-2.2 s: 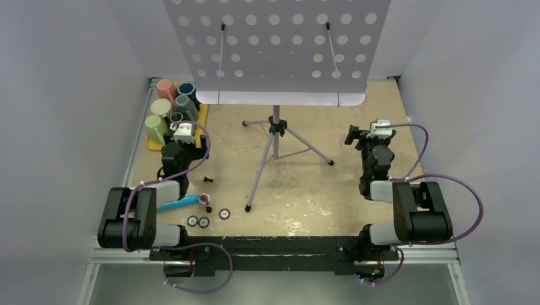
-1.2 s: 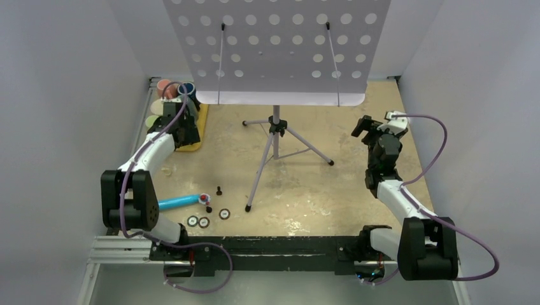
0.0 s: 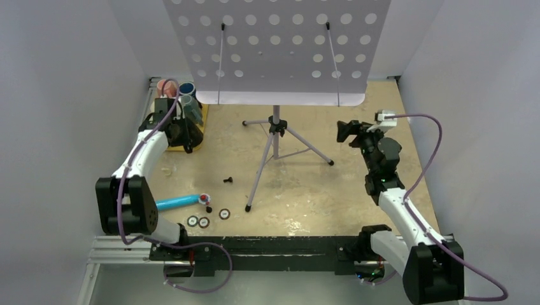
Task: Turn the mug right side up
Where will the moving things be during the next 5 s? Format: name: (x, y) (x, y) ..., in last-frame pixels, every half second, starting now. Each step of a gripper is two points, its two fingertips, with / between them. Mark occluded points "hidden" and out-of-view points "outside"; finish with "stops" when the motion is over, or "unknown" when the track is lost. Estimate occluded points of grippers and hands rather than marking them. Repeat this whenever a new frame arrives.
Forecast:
black mug: (191, 133) (200, 148) (207, 159) (214, 159) (240, 170) (285, 191) (296, 197) stops
small black screw: (228, 179) (225, 185) (220, 189) (212, 189) (210, 188) (212, 190) (218, 190) (225, 188) stops
robot's left gripper: (185, 142)/(188, 142) (191, 157)/(195, 157) (197, 173)/(200, 173) (205, 172)/(208, 172) (180, 167)/(204, 172) (179, 164)/(203, 168) (169, 154)/(193, 160) (173, 136)/(193, 140) (179, 120)/(200, 120) (181, 117)/(192, 117) (171, 127)/(183, 127)
robot's right gripper: (338, 122)/(361, 122) (258, 164)/(271, 149) (219, 171)/(228, 164) (212, 168)/(212, 167) (236, 176)/(237, 174) (283, 201)/(285, 199) (289, 207)/(291, 204) (281, 201)/(297, 184) (275, 189)/(293, 172) (272, 188)/(288, 170) (271, 186)/(288, 169)

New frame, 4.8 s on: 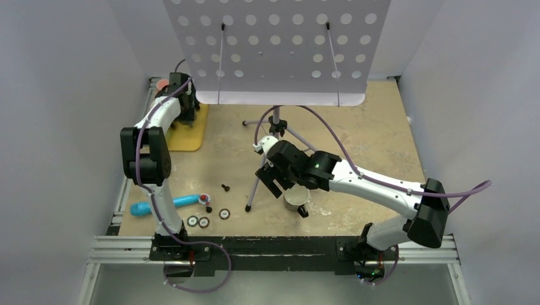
grey-blue mug: (186, 115) hidden (186, 115) (190, 118) (199, 134) (207, 157) (210, 158) (216, 160) (223, 168) hidden hidden
small black screw: (225, 187) (220, 190) (215, 190) (213, 191) (216, 191) (220, 190) (223, 189) (223, 189) (222, 190) (222, 190) hidden
robot's left gripper: (176, 120)/(187, 121) (178, 129)/(195, 130) (182, 120)/(191, 120) (185, 129)/(188, 129) (191, 143)/(195, 143) (200, 176)/(203, 177) (206, 179)/(209, 180) (199, 175)/(216, 187) (165, 164)/(192, 169) (147, 150)/(174, 150) (150, 152)/(175, 150)
robot's right gripper: (272, 187)/(288, 169) (271, 188)/(288, 170) (272, 188)/(288, 170) (271, 187)/(286, 169) (232, 191)/(246, 171) (215, 172)/(228, 159) (217, 170)/(226, 159) (225, 174)/(225, 173) (223, 179)/(224, 178) (235, 182)/(235, 181) (235, 180)/(237, 169)

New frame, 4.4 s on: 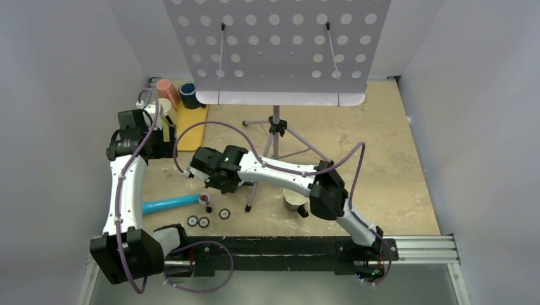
light green mug: (158, 130) (159, 131) (160, 132) (160, 133) (160, 133) (160, 131) (164, 129) (188, 150) (192, 149) (198, 162) (213, 188)
robot's left gripper: (148, 152)/(175, 151) (149, 152)/(175, 151) (151, 139)/(176, 135) (150, 131)/(172, 127) (146, 136)/(164, 135) (155, 136)/(157, 136) (154, 142)/(157, 142) (181, 166)/(184, 166) (187, 167)/(190, 167) (178, 170)/(197, 174) (147, 162)/(177, 168)
robot's right gripper: (233, 185)/(233, 184) (237, 180)/(239, 171) (225, 170)/(236, 148) (215, 184)/(226, 160) (215, 189)/(226, 165) (214, 189)/(224, 165) (202, 196)/(213, 170) (192, 171)/(205, 155) (195, 167)/(199, 162) (199, 174)/(200, 173) (208, 194)/(209, 192)

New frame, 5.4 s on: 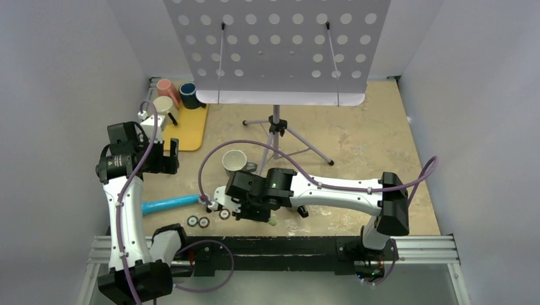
light green mug: (256, 211) (270, 213) stops
cream mug with black handle: (165, 110) (165, 110) (165, 110) hidden (167, 110) (170, 117) (174, 125) (183, 139) (195, 155) (202, 154) (201, 164)
robot's left gripper: (151, 161)/(178, 164) (151, 158)/(178, 161) (152, 155)/(177, 156) (158, 126)/(178, 123) (158, 116)/(172, 115) (160, 123)/(165, 123) (166, 135)/(168, 134) (172, 147)/(174, 147) (187, 175)/(189, 175) (184, 172)/(198, 175) (143, 167)/(174, 171)
robot's right gripper: (256, 217)/(256, 216) (269, 224)/(269, 222) (264, 220)/(266, 201) (241, 198)/(252, 173) (235, 195)/(247, 170) (236, 196)/(247, 171) (232, 199)/(244, 173) (199, 188)/(212, 168) (194, 173)/(205, 159) (198, 166)/(198, 165) (197, 178)/(199, 176)

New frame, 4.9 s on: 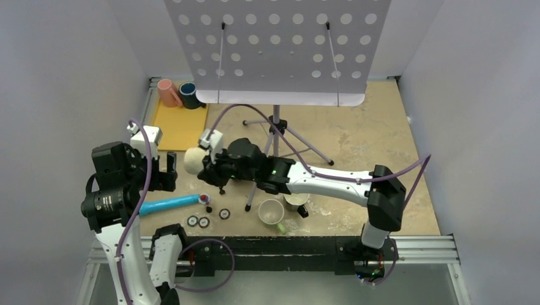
cream mug with black handle: (199, 161) (218, 189) (237, 218) stops
pink mug: (169, 93) (169, 93) (169, 93) (169, 93) (169, 93) (170, 94) (170, 95) (172, 96) (169, 103) (166, 110) (167, 111)
robot's left gripper: (146, 169)/(177, 174) (140, 159)/(170, 161) (138, 156)/(168, 158) (139, 155)/(168, 157) (151, 120)/(174, 118) (152, 92)/(172, 91) (154, 89)/(174, 89) (155, 89)/(175, 93) (152, 100)/(171, 102) (149, 121)/(172, 121) (161, 119)/(166, 119)
robot's right gripper: (199, 176)/(200, 174) (230, 210)/(231, 208) (242, 233)/(242, 231) (239, 234)/(241, 216) (228, 208)/(236, 180) (225, 210)/(232, 182) (224, 217)/(228, 190) stops

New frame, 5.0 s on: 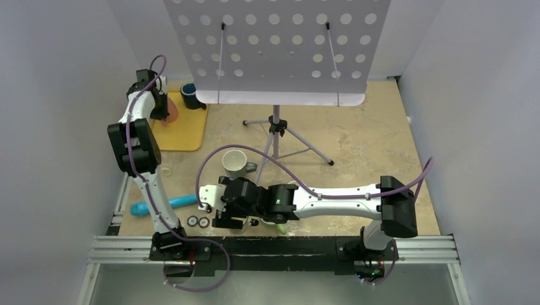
pink mug: (167, 110) (170, 114) (183, 135) (193, 150) (199, 155) (204, 158) hidden (302, 179) (316, 178) (330, 177) (335, 177)
robot's left gripper: (163, 119)/(165, 119) (162, 133)/(165, 133) (180, 153)/(183, 153) (189, 170)/(191, 171) (190, 166)/(193, 167) (175, 170)/(197, 179) (148, 161)/(176, 169) (148, 157)/(176, 164) (153, 155)/(178, 159) (163, 148)/(186, 151) (177, 106)/(200, 107)
robot's right gripper: (225, 217)/(228, 190) (214, 209)/(221, 182) (188, 175)/(201, 156) (193, 172)/(205, 157) (199, 163)/(201, 159) (201, 165)/(202, 164) (226, 187)/(227, 186) (289, 180)/(290, 179) (334, 169)/(335, 168) (319, 174)/(330, 172) (323, 158)/(348, 154)

